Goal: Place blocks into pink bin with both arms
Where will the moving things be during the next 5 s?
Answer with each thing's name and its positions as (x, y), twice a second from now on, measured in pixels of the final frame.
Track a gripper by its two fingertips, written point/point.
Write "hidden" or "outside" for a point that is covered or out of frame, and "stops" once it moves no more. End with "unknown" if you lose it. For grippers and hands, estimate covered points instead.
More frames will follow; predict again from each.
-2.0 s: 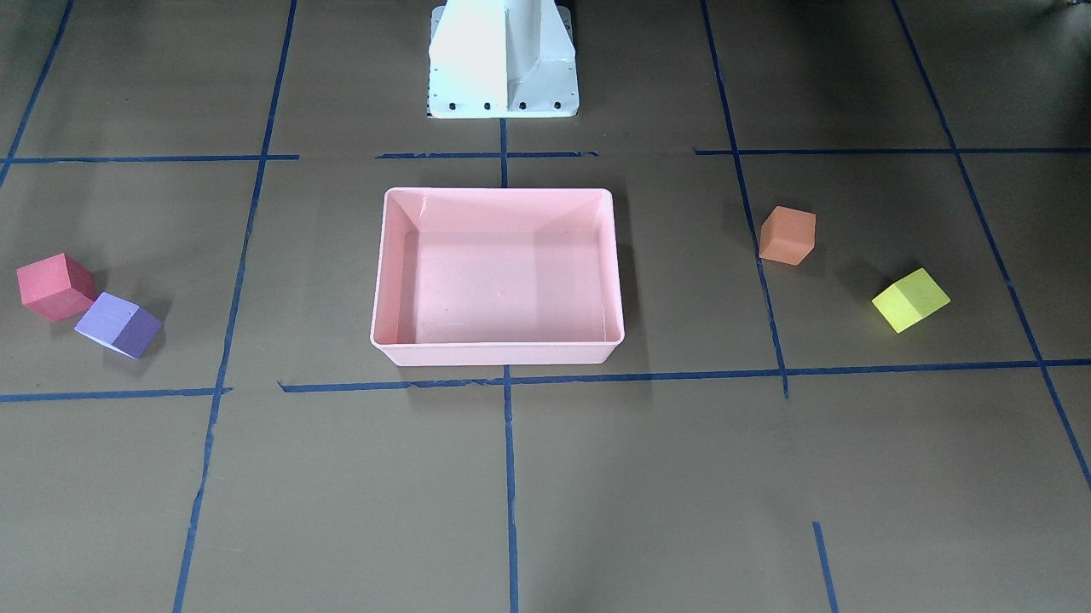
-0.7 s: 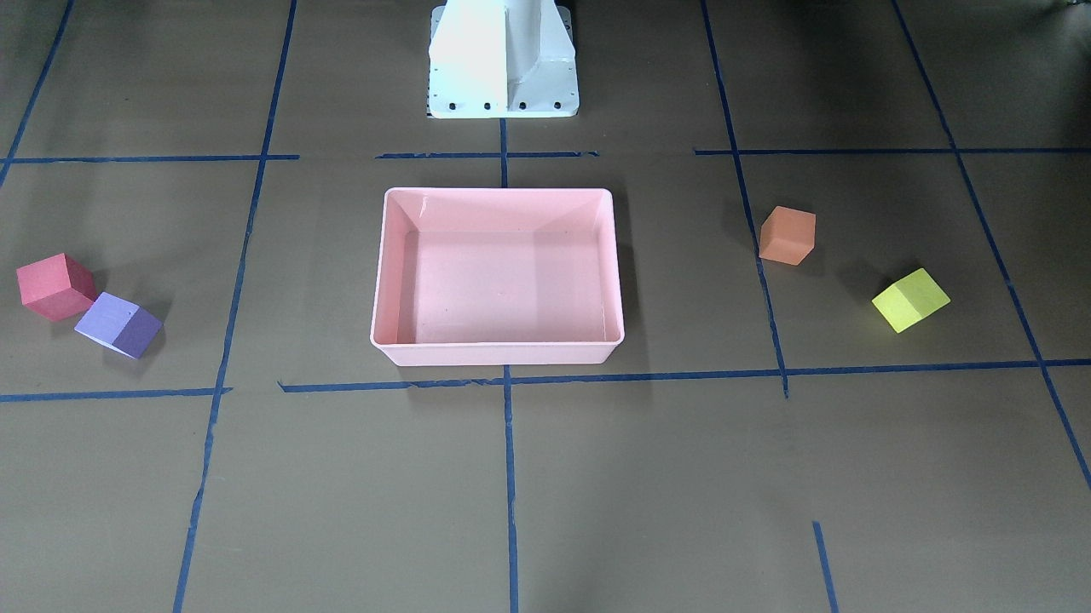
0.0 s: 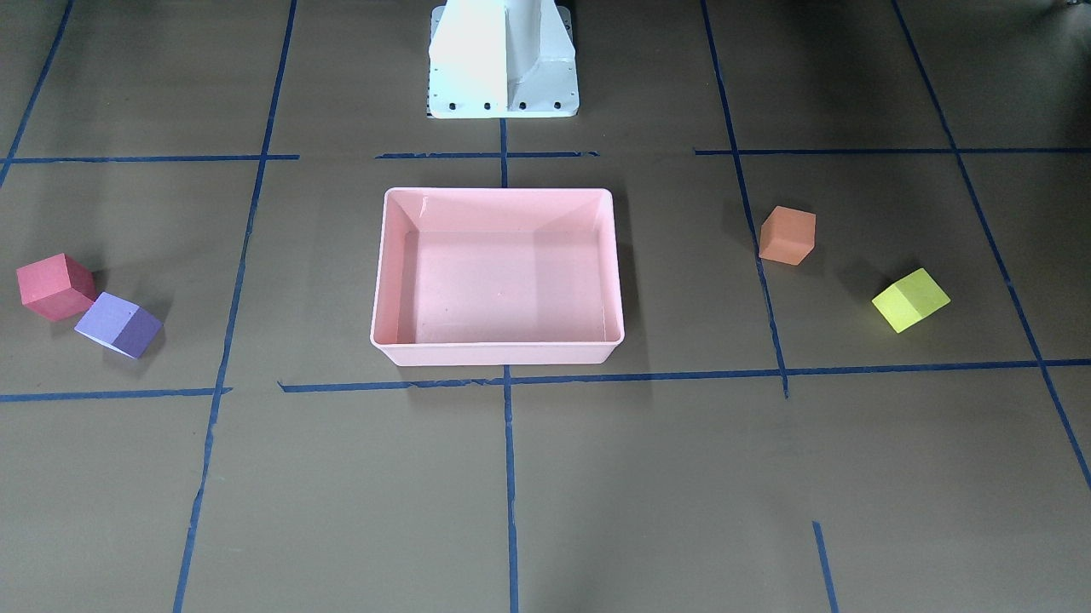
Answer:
red block: (56, 286) (56, 286) (56, 286) (56, 286) (63, 279) (73, 268) (84, 257) (175, 232) (319, 206) (387, 223) (433, 245)
robot's left gripper: outside outside outside outside outside outside outside (1056, 182)/(1005, 170) (936, 226)/(880, 208) (867, 242)/(810, 221) (832, 244)/(776, 226)
robot's right gripper: outside outside (22, 217)/outside (65, 252)/outside (88, 273)/(21, 299) (83, 281)/(24, 303) (94, 271)/(50, 288) (176, 216)/(130, 229) (354, 198)/(311, 206) (436, 220)/(395, 223) (459, 230)/(404, 233)

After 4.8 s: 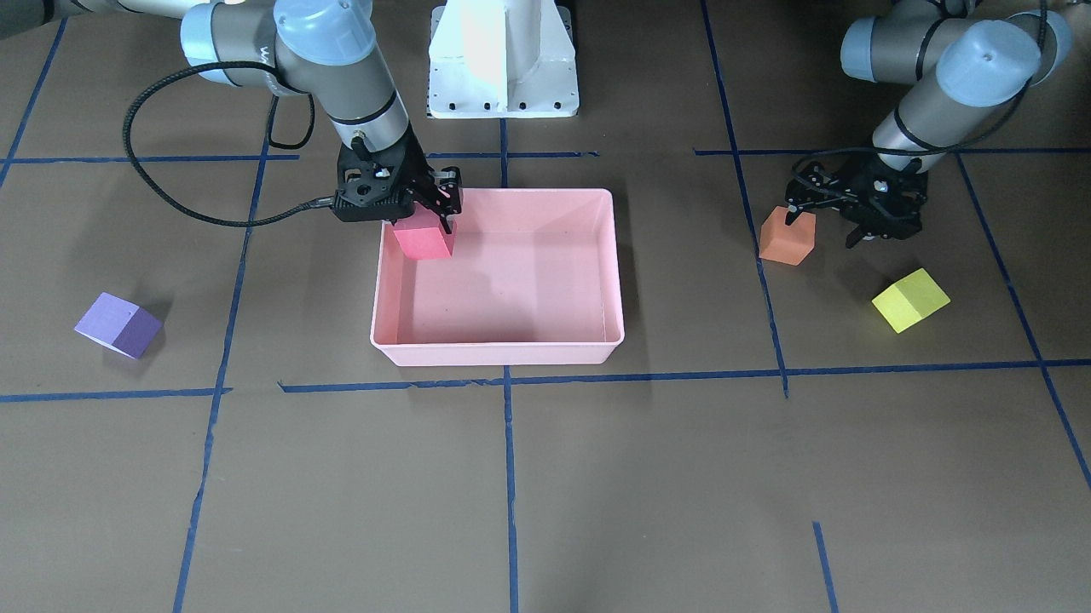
red block: (423, 232) (444, 259) (452, 269) stops
purple block: (119, 324) (119, 324) (119, 324) (119, 324) (119, 324) (119, 324) (119, 324) (119, 324) (118, 324) (116, 325) (172, 299)
orange block: (788, 235) (788, 235) (765, 219) (729, 194) (668, 200) (591, 227) (560, 248) (565, 265) stops
robot's left gripper: (847, 244)/(791, 223) (825, 245)/(769, 231) (808, 242)/(764, 233) (768, 206)/(733, 198) (667, 188)/(626, 183) (595, 229)/(554, 229) (565, 243)/(525, 243) (568, 241)/(508, 240) (571, 222)/(509, 218) (651, 177)/(586, 167) (766, 192)/(700, 178)
robot's right gripper: (450, 231)/(408, 234) (461, 224)/(399, 229) (402, 227)/(338, 229) (275, 255)/(205, 256) (178, 281)/(105, 278) (127, 309)/(56, 299) (132, 318)/(68, 304) (136, 331)/(78, 311) (136, 334)/(80, 311) (143, 329)/(102, 312) (204, 297)/(167, 288)

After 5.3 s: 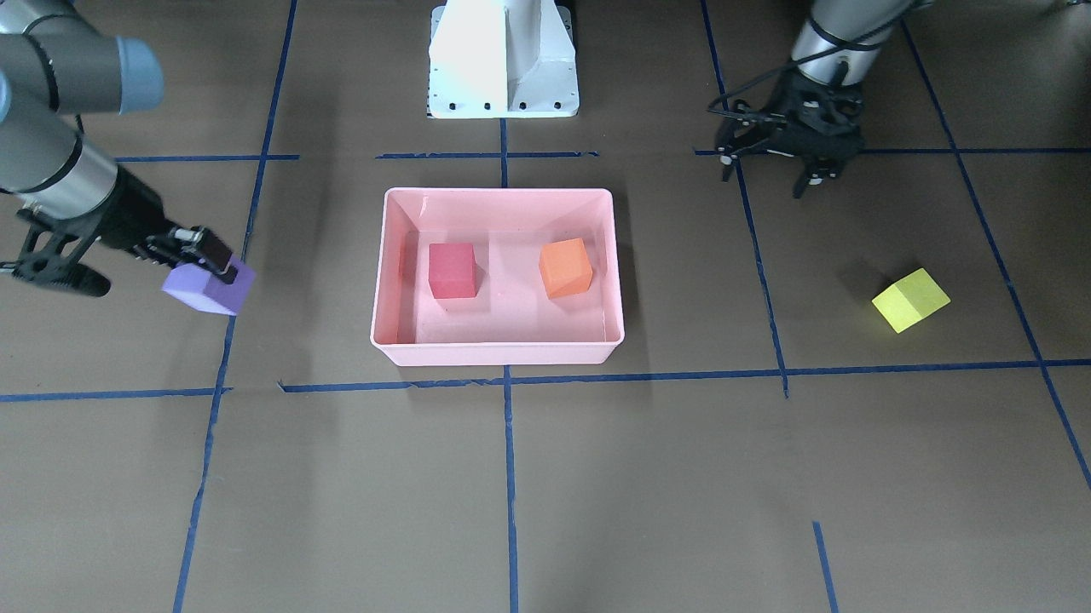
purple block: (210, 281) (318, 258) (427, 236) (506, 224) (511, 238) (516, 252) stops
yellow block: (910, 300) (910, 300) (910, 300) (910, 300) (910, 300) (910, 300) (910, 300) (910, 300) (907, 301) (885, 299) (765, 271)
robot's left gripper: (822, 204)/(757, 188) (895, 242)/(829, 223) (921, 282)/(858, 260) (930, 308)/(871, 278) (937, 313)/(886, 274) (941, 313)/(893, 271) (945, 316)/(899, 273) (947, 317)/(901, 276) (943, 321)/(897, 280) (917, 313)/(888, 289) (835, 284)/(803, 263)
robot's right gripper: (281, 261)/(242, 256) (457, 210)/(419, 206) (523, 210)/(487, 206) (532, 220)/(489, 214) (503, 191)/(444, 188) (445, 177)/(384, 176) (422, 180)/(361, 178) (339, 189)/(276, 187) (231, 200)/(164, 201) (208, 202)/(140, 203) (187, 204)/(118, 204)

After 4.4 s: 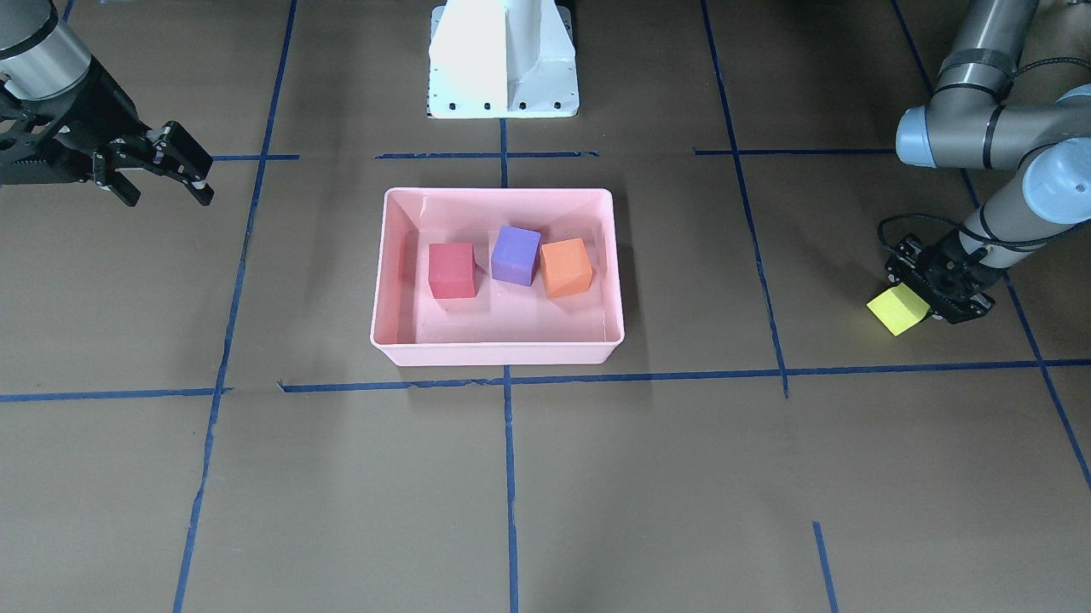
yellow block: (903, 303) (784, 276) (665, 248) (570, 259) (500, 273) (496, 286) (502, 290) stops
robot's left gripper: (923, 317)/(893, 291) (859, 289)/(828, 267) (685, 255)/(651, 239) (550, 252)/(513, 242) (519, 290)/(481, 283) (516, 292)/(480, 286) (526, 289)/(489, 283) (547, 257)/(485, 243) (640, 203)/(577, 182) (864, 177)/(800, 158) (1070, 155)/(1002, 134)
robot's right gripper: (209, 202)/(141, 203) (191, 204)/(122, 203) (162, 205)/(92, 204) (111, 189)/(40, 183) (104, 185)/(33, 178) (109, 185)/(39, 179) (113, 182)/(42, 180) (117, 178)/(46, 177) (78, 185)/(4, 187) outside outside

